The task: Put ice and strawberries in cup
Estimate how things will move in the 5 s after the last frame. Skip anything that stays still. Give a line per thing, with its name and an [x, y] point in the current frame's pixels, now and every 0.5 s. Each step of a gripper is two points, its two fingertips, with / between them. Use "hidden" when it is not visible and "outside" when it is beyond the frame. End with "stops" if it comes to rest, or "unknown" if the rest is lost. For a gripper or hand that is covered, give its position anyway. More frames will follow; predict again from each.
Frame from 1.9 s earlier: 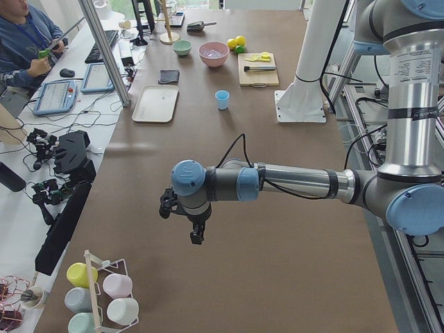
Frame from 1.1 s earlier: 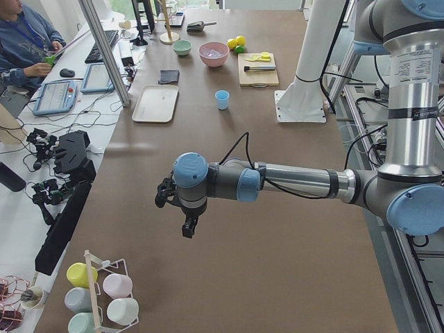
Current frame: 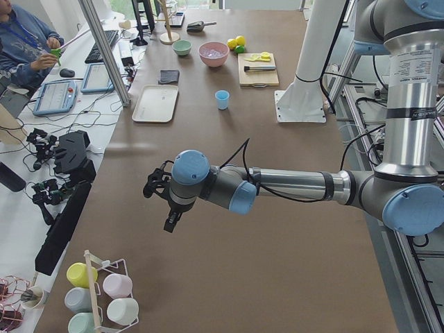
clear ice cube: [219, 55] [219, 55] [219, 55] [219, 55] [219, 55] [219, 55] [219, 55] [219, 55] [215, 53] [209, 50] [208, 54]
robot's left gripper: [171, 227]/[183, 204] [158, 218]/[171, 196] [159, 210]/[172, 189] [165, 206]/[171, 184] [167, 204]/[172, 182] [167, 205]/[173, 182] [167, 205]/[173, 182] [168, 204]/[173, 182] [171, 205]/[176, 183] [180, 198]/[185, 177] [187, 198]/[191, 177]
robot's right gripper: outside outside [206, 12]/[205, 7] [208, 32]/[209, 26] [211, 46]/[212, 39] [213, 49]/[213, 42] [213, 51]/[214, 46] [214, 52]/[214, 49] [212, 52]/[212, 50] [205, 45]/[205, 43] [201, 49]/[202, 47]

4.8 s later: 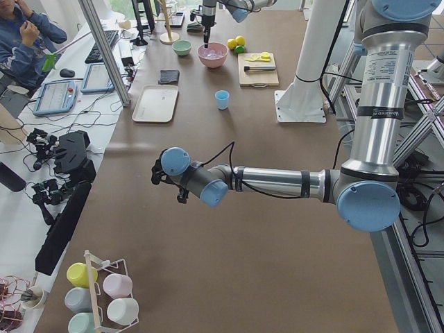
clear ice cube: [206, 48] [211, 63] [215, 77] [219, 88] hidden hidden hidden hidden hidden hidden hidden
robot's right gripper: [202, 45]/[202, 43] [203, 60]/[204, 58] [210, 82]/[211, 79] [214, 87]/[215, 83] [210, 83]/[211, 73] [198, 62]/[198, 53] [199, 52]/[198, 44] [204, 49]/[203, 42] [207, 51]/[206, 44] stops

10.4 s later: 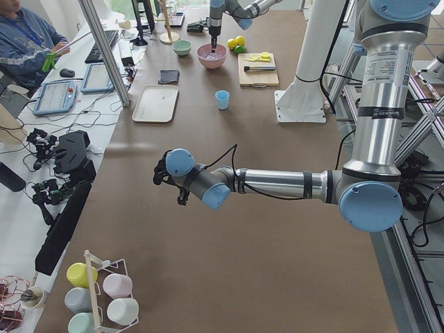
clear ice cube: [213, 56] [213, 56] [213, 56] [213, 56] [213, 56] [213, 56] [213, 56] [213, 56] [211, 55] [210, 59] [211, 75]
robot's right gripper: [209, 49]/[209, 49] [207, 49]/[207, 47] [206, 51]/[205, 44] [205, 53]/[204, 47] [206, 52]/[205, 48] [207, 51]/[207, 49] [209, 54]/[208, 49] [209, 53]/[208, 50] [208, 50]/[208, 48] [205, 55]/[205, 52] [205, 74]/[206, 71]

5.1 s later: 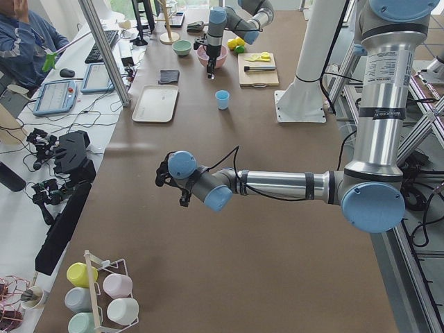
robot's right gripper: [206, 76]/[207, 73] [213, 87]/[214, 84] [212, 87]/[215, 79] [207, 74]/[208, 65] [206, 59]/[205, 51] [208, 53]/[203, 46] [211, 52]/[205, 44] [211, 52]/[207, 46] [211, 52]/[208, 47] stops

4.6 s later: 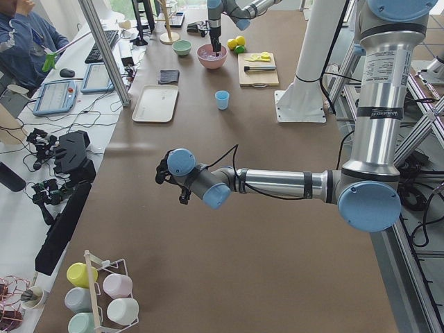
clear ice cube: [217, 57] [217, 57] [217, 57] [217, 57] [217, 56] [215, 66] hidden hidden hidden hidden hidden
robot's left gripper: [187, 199]/[193, 178] [187, 199]/[193, 178] [187, 199]/[193, 178] [187, 199]/[193, 178] [187, 199]/[193, 178] [187, 199]/[193, 178] [188, 199]/[194, 179] [188, 199]/[194, 179] [189, 199]/[195, 179] [186, 194]/[193, 174] [178, 180]/[187, 161]
robot's right gripper: [213, 53]/[210, 48] [214, 54]/[211, 50] [214, 55]/[212, 52] [213, 55]/[212, 53] [212, 52]/[211, 50] [210, 61]/[209, 59] [213, 78]/[214, 76] [219, 87]/[219, 84] [218, 88]/[219, 81] [206, 74]/[207, 65] [194, 43]/[193, 36]

